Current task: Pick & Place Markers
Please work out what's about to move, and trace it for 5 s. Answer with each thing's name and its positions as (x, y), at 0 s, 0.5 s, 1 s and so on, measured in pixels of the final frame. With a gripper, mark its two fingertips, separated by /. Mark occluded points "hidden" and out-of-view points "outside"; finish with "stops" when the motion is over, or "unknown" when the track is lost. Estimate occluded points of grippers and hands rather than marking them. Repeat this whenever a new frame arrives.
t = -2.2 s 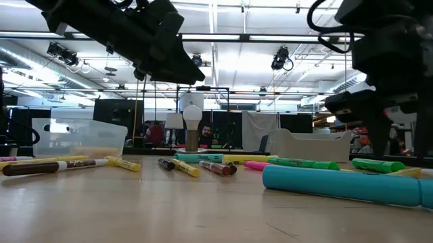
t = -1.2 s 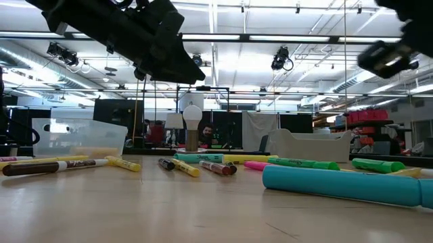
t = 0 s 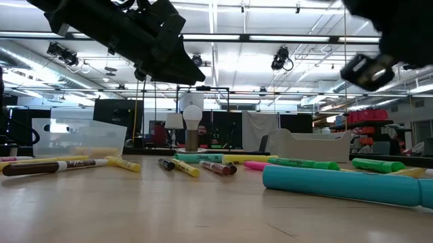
slim yellow highlighter: (404, 173) (404, 173) (404, 173) (404, 173) (401, 173) (390, 172) (380, 153) (361, 99) (343, 64) (349, 77) (342, 86)
robot's right gripper: outside outside (397, 92)/(396, 92) (400, 149)/(368, 150) (410, 190)/(384, 184) (387, 188)/(384, 187) (383, 157)/(380, 156) (372, 87)/(369, 88) (346, 64)/(345, 64) (359, 86)/(358, 86) (325, 80)/(325, 80)

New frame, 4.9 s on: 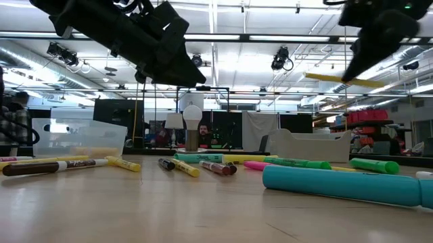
slim yellow highlighter: (344, 80) (333, 110) (322, 140) hidden hidden hidden hidden hidden hidden hidden hidden
white-barrelled marker: (427, 175) (427, 175) (427, 175) (427, 175) (427, 175) (427, 175) (426, 176) (423, 176) (417, 8) hidden hidden
robot's right gripper: (341, 81)/(340, 81) (310, 115)/(310, 115) (316, 148)/(314, 147) (311, 117)/(307, 111) (346, 39)/(334, 53) outside outside/(409, 180) (410, 182)/(407, 181) outside outside outside

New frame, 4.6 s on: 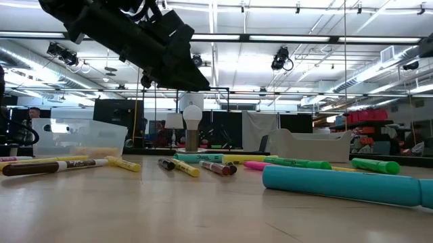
thick yellow highlighter: (250, 159) (250, 159) (250, 159) (250, 159) (250, 159) (250, 159) (250, 159) (254, 151) (262, 122) (269, 19) (274, 13)
robot's left gripper: (200, 88)/(208, 84) (200, 88)/(208, 84) (199, 89)/(208, 85) (199, 89)/(208, 85) (200, 89)/(208, 85) (200, 89)/(208, 85) (199, 90)/(208, 85) (199, 90)/(208, 85) (200, 90)/(208, 86) (229, 65)/(239, 55) (249, 17)/outside
robot's right gripper: outside outside outside outside/(420, 52) (293, 117)/(287, 117) (261, 124)/(263, 125) (252, 151)/(253, 148) (268, 166)/(267, 164) (275, 127)/(275, 127) (279, 23)/(277, 26) (280, 20)/(278, 24)

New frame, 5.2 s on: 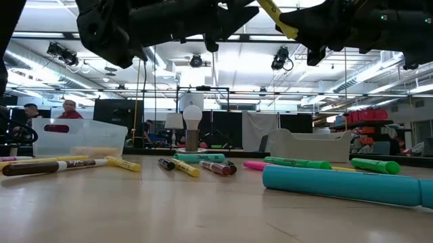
thick yellow highlighter: (274, 13) (275, 13) (219, 43) (139, 82) (87, 117) (78, 134) (74, 140) (79, 147) (83, 151) stops
robot's left gripper: (258, 7)/outside outside (219, 34)/(222, 32) (121, 77)/(125, 76) (99, 114)/(103, 114) (92, 133)/(97, 133) (88, 139)/(94, 140) (87, 140)/(94, 142) (105, 113)/(114, 113) (158, 61)/(161, 52) (178, 46)/(178, 34)
robot's right gripper: (280, 20)/(278, 24) (280, 23)/(278, 27) (280, 53)/(278, 63) (280, 55)/(278, 64) (279, 55)/(278, 63) (279, 57)/(278, 65) (280, 59)/(279, 67) (280, 61)/(279, 69) (280, 62)/(279, 70) (282, 66)/(280, 75) (302, 18)/(294, 35)

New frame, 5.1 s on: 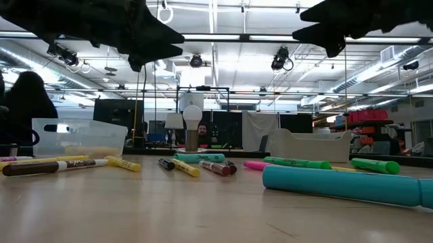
black dry-erase marker: (229, 167) (229, 167) (229, 167) (234, 167) (239, 166) (243, 165) (246, 162) (248, 117) hidden hidden hidden
red dry-erase marker: (215, 167) (215, 167) (215, 167) (215, 167) (215, 167) (215, 167) (211, 167) (209, 167) (215, 167) (222, 167) (231, 166)
slim green highlighter: (298, 163) (298, 163) (298, 163) (298, 163) (298, 163) (299, 163) (311, 163) stops
pink highlighter: (269, 168) (269, 168) (269, 168) (270, 168) (271, 168) (279, 167) (297, 167) stops
robot's left gripper: (183, 51)/(185, 40) (190, 64)/(193, 55) (190, 53)/(191, 42) (188, 50)/(189, 38) (188, 52)/(189, 41) (187, 55)/(188, 44) (187, 55)/(188, 45) (187, 57)/(188, 46) (186, 59)/(187, 49) stops
robot's right gripper: (301, 20)/(293, 37) (322, 110)/(315, 119) (272, 101)/(269, 112) (222, 128)/(235, 134) (224, 157)/(236, 159) (230, 166)/(236, 165) (231, 167)/(232, 167) (258, 107)/(259, 108) outside outside outside

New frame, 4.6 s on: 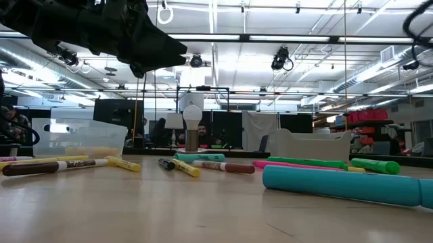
red dry-erase marker: (224, 167) (233, 166) (242, 165) (249, 165) stops
thick green highlighter: (375, 165) (375, 165) (375, 165) (375, 165) (375, 165) (375, 165) (354, 153) (330, 138) (296, 84) (282, 11) (279, 1)
robot's left gripper: (186, 60)/(187, 50) (186, 61)/(186, 51) (186, 61)/(187, 51) (187, 58)/(187, 48) (187, 57)/(188, 47) (187, 57)/(188, 47) (187, 58)/(188, 47) (186, 60)/(187, 50) (186, 60)/(187, 50) (200, 46)/(200, 34) (272, 26)/(273, 10)
robot's right gripper: outside outside outside (337, 56)/(343, 66) (335, 125)/(351, 128) (355, 163)/(375, 169) (368, 170)/(375, 172) (363, 168)/(367, 169) (277, 76)/(278, 81) outside outside

